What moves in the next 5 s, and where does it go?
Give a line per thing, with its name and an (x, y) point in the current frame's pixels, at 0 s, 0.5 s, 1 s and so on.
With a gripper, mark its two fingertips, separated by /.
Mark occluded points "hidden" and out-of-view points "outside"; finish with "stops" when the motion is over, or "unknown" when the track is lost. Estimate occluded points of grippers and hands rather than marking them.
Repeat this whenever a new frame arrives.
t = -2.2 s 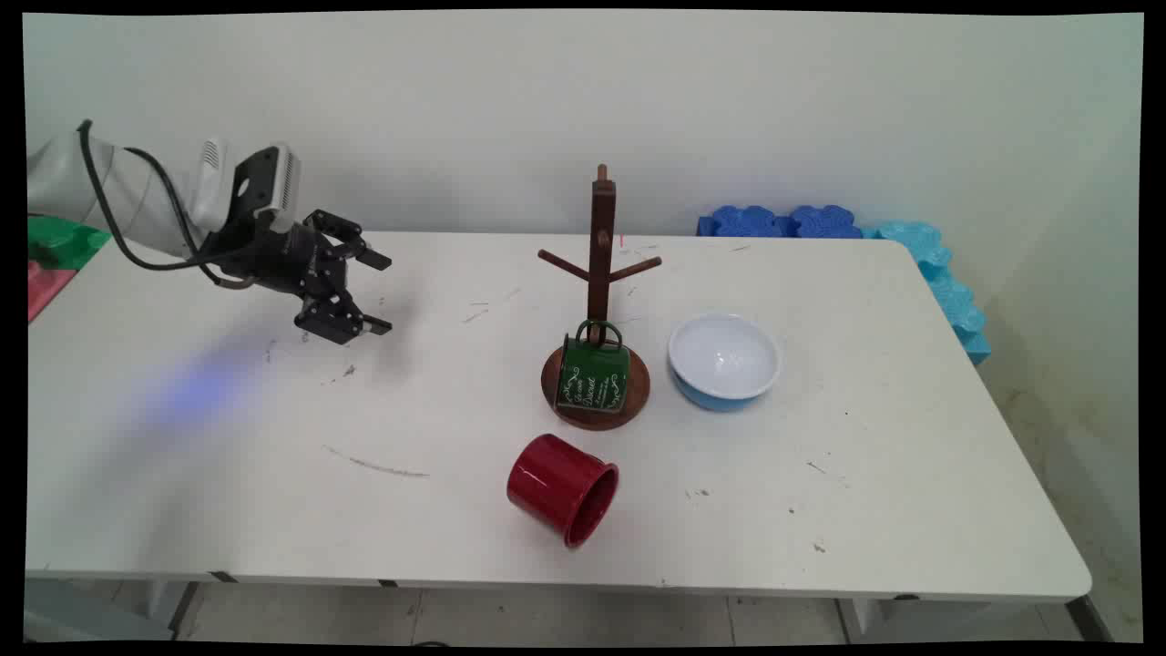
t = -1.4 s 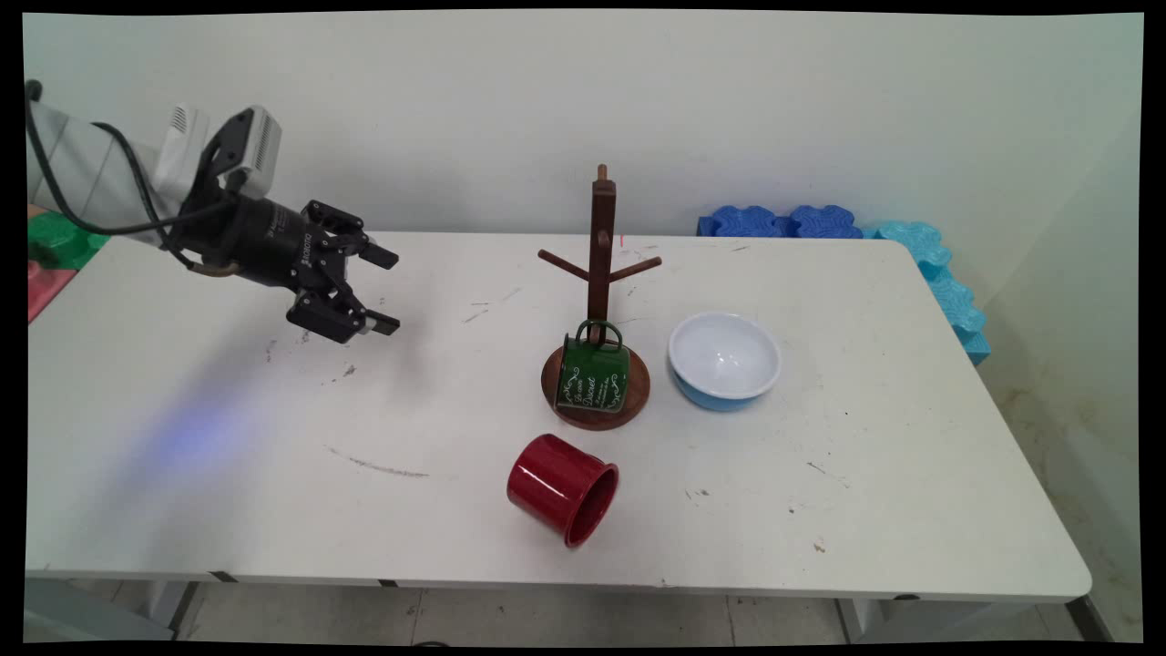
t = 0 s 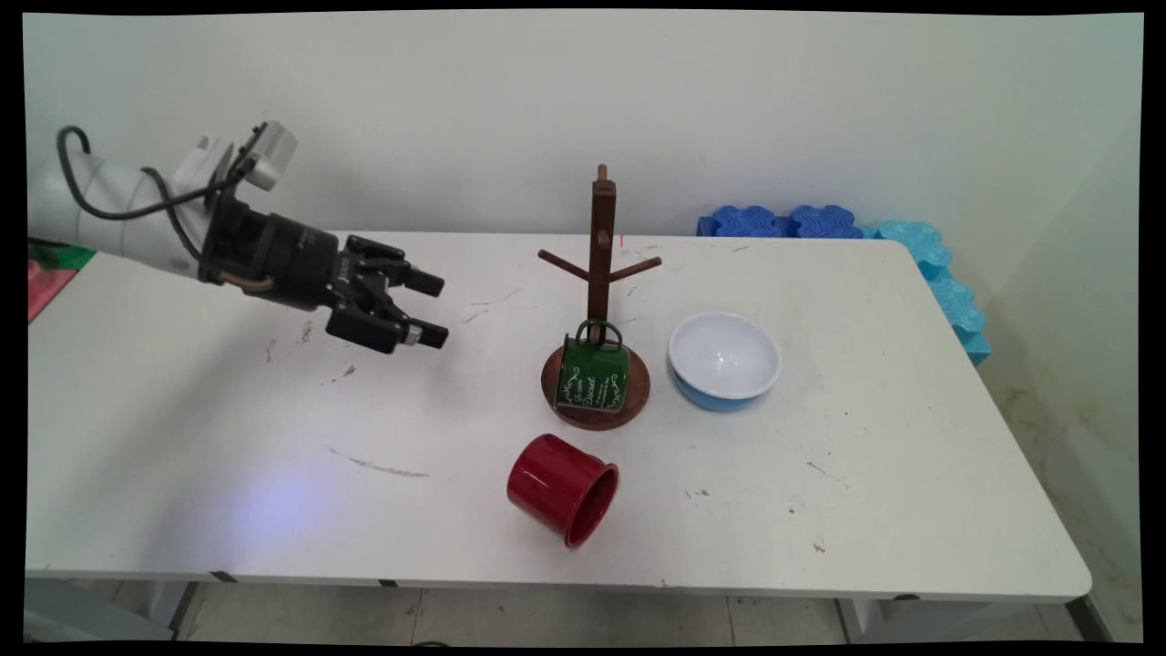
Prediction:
green patterned mug: (592, 372) (592, 372) (592, 372) (592, 372) (592, 372) (593, 368) (594, 362) (596, 357) stops
wooden mug tree: (598, 313) (598, 313) (598, 313) (598, 313) (598, 313) (601, 310) (606, 306) (610, 302) stops
black robot gripper: (446, 337)/(443, 288) (472, 351)/(467, 307) (503, 358)/(494, 320) (532, 368)/(520, 333) (554, 379)/(538, 345) (565, 379)/(552, 352) (573, 373)/(565, 356) (581, 368)/(578, 361) (582, 364)/(579, 357) stops

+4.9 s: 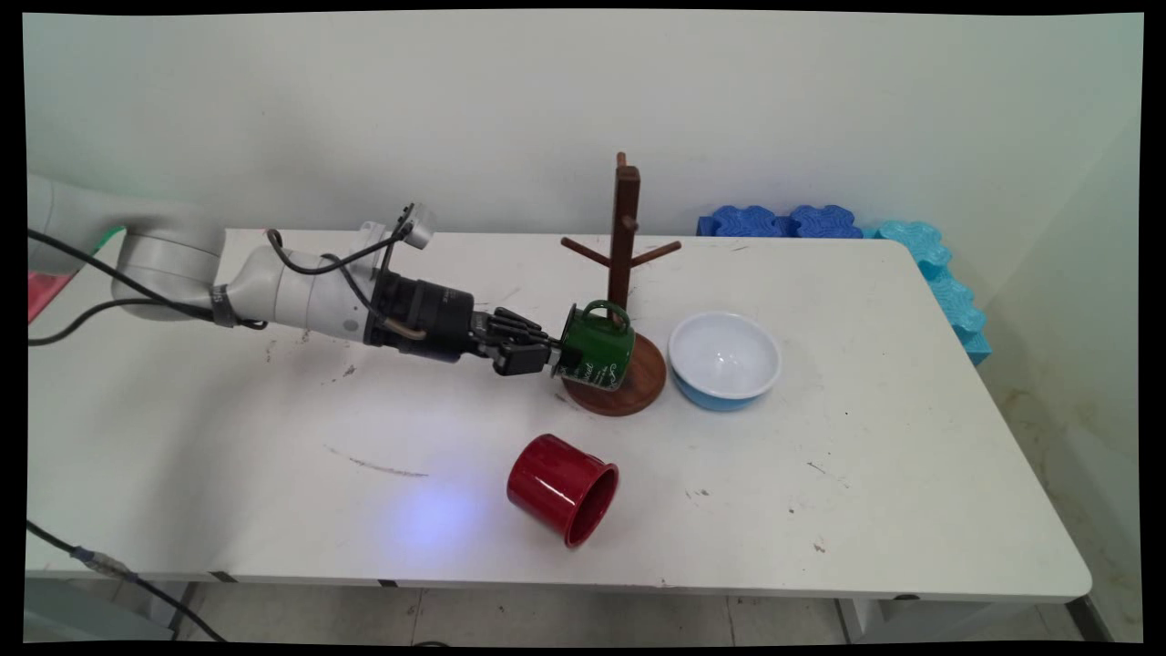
green patterned mug: (598, 348) (591, 348) (577, 348) (550, 338) (512, 321) (474, 307) (447, 299) (428, 295) (424, 294) (419, 293) (409, 293)
black robot gripper: (579, 359)/(576, 352) (572, 359)/(570, 352) (558, 361)/(556, 354) (532, 351)/(531, 344) (494, 336)/(495, 329) (456, 325)/(457, 317) (431, 317)/(432, 310) (413, 312)/(415, 304) (410, 311)/(412, 303) (407, 313)/(409, 300) (401, 330)/(406, 290)

